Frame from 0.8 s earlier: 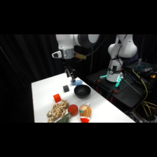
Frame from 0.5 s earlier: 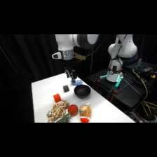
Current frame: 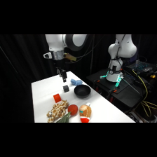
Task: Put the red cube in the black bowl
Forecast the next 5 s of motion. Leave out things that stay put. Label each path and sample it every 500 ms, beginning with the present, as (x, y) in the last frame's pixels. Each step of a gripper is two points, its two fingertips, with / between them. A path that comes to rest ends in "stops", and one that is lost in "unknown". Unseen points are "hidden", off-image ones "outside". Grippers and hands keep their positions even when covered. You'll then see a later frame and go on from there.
red cube: (57, 98) (57, 98) (57, 98) (57, 98) (57, 98) (57, 97) (58, 95) (57, 84) (68, 84) (79, 85) (80, 89)
gripper: (62, 77)/(65, 82) (56, 81)/(59, 87) (55, 87)/(59, 92) (56, 91)/(59, 97) (54, 94)/(57, 100) (56, 97)/(58, 101) (58, 95)/(59, 99) (56, 85)/(57, 88) (68, 81)/(70, 83) (78, 85)/(81, 87) (79, 89)/(82, 91)

